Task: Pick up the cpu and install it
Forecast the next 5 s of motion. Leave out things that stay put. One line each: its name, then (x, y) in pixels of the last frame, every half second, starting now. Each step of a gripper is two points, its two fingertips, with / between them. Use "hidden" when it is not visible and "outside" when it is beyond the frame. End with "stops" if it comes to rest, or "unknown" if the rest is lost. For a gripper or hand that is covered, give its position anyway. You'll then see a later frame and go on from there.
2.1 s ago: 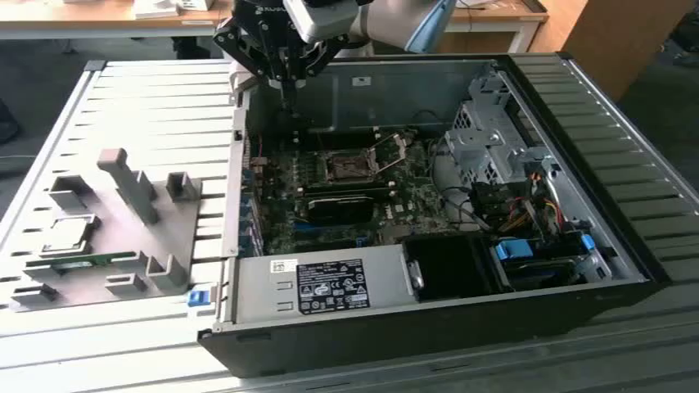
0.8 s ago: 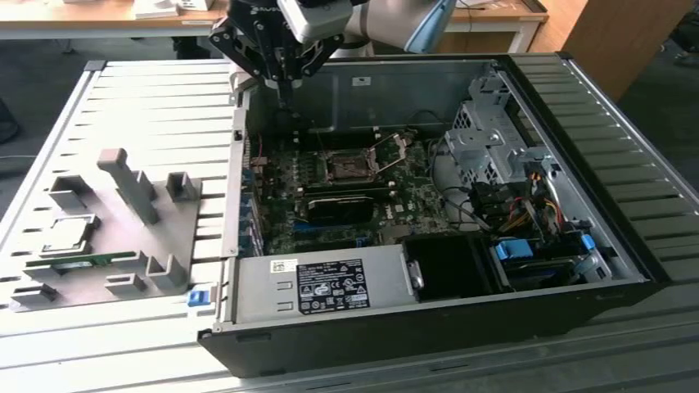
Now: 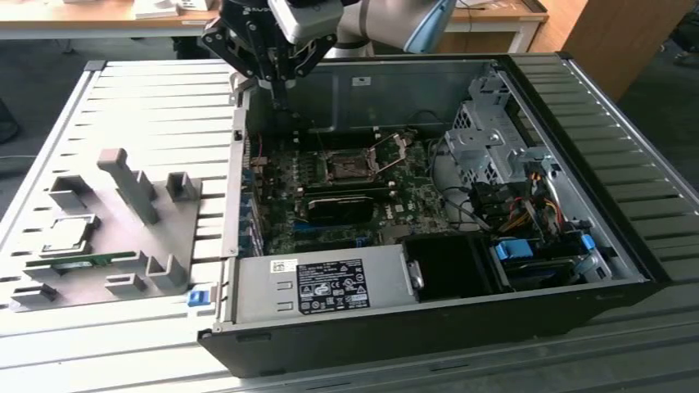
gripper: (284, 116)/(283, 116) (280, 116)/(280, 116) (278, 117)/(277, 117) (275, 117)/(275, 117) (273, 117)/(272, 117) (271, 117)/(270, 117) (268, 118)/(268, 118) (266, 118)/(266, 118) stops

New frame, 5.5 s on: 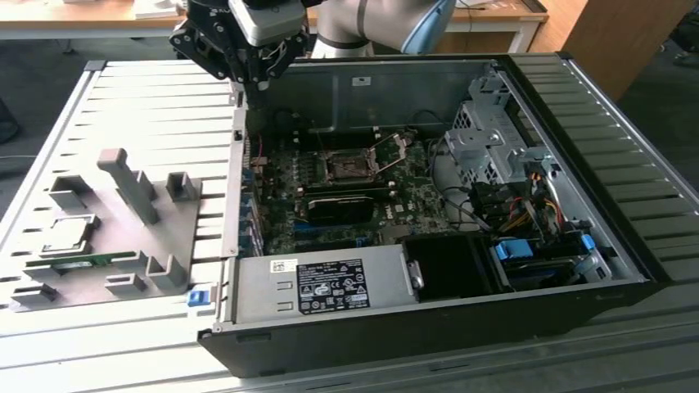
gripper: (259, 118)/(258, 119) (257, 119)/(257, 119) (255, 119)/(255, 119) (253, 119)/(253, 119) (250, 119)/(249, 119) (247, 120)/(247, 120) (245, 120)/(244, 120) (242, 120)/(242, 120) (240, 120)/(239, 120) stops

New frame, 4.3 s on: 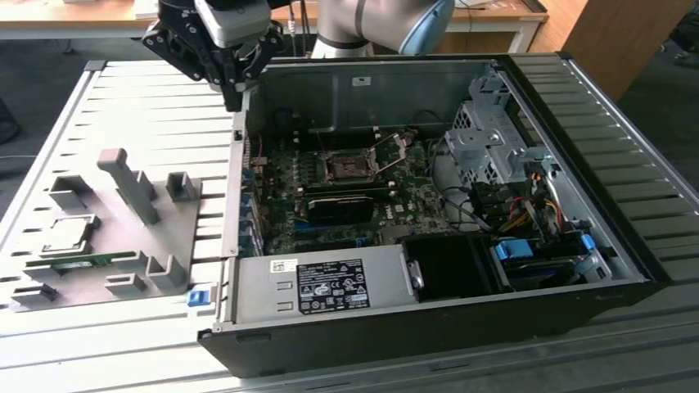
gripper: (238, 121)/(238, 121) (236, 121)/(235, 121) (233, 121)/(232, 121) (230, 121)/(230, 121) (227, 122)/(226, 122) (223, 122)/(222, 122) (219, 123)/(218, 123) (215, 123)/(215, 123) (213, 123)/(212, 123) (210, 124)/(209, 124) (207, 124)/(206, 124)

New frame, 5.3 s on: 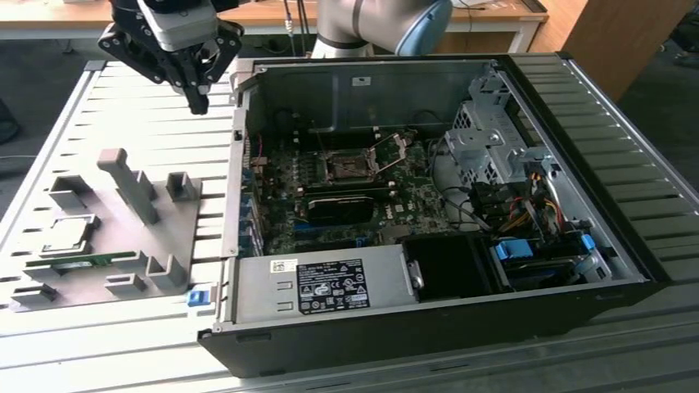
gripper: (205, 124)/(204, 124) (202, 125)/(201, 125) (199, 125)/(198, 125) (195, 125)/(194, 125) (192, 126)/(191, 126) (189, 126)/(188, 126) (186, 126)/(186, 126) (184, 127)/(183, 127) (181, 127)/(181, 127) (178, 127)/(178, 127) (175, 128)/(175, 128)

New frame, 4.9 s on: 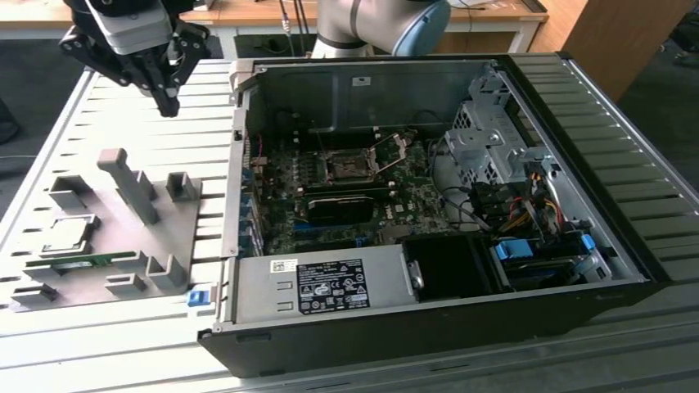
gripper: (176, 128)/(175, 128) (173, 128)/(172, 128) (170, 128)/(170, 128) (167, 129)/(167, 129) (164, 129)/(164, 129) (161, 129)/(161, 129) (159, 130)/(158, 130) (156, 130)/(155, 130) (153, 130)/(153, 130) stops

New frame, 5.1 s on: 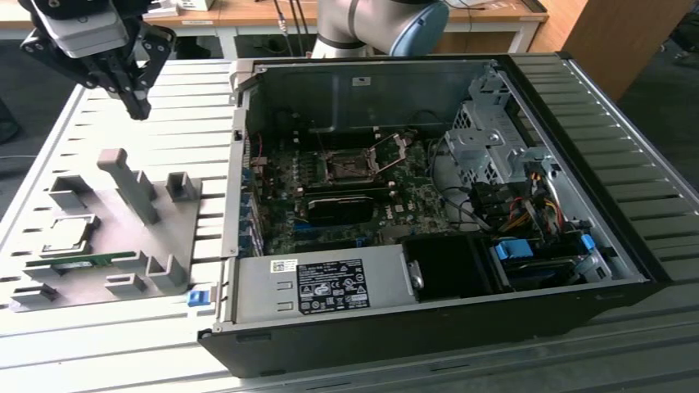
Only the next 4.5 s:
gripper: (147, 131)/(147, 131) (145, 132)/(144, 132) (143, 132)/(142, 132) (140, 132)/(140, 132) (139, 132)/(138, 132) (136, 133)/(136, 133) (134, 133)/(134, 133) (132, 133)/(131, 133) stops

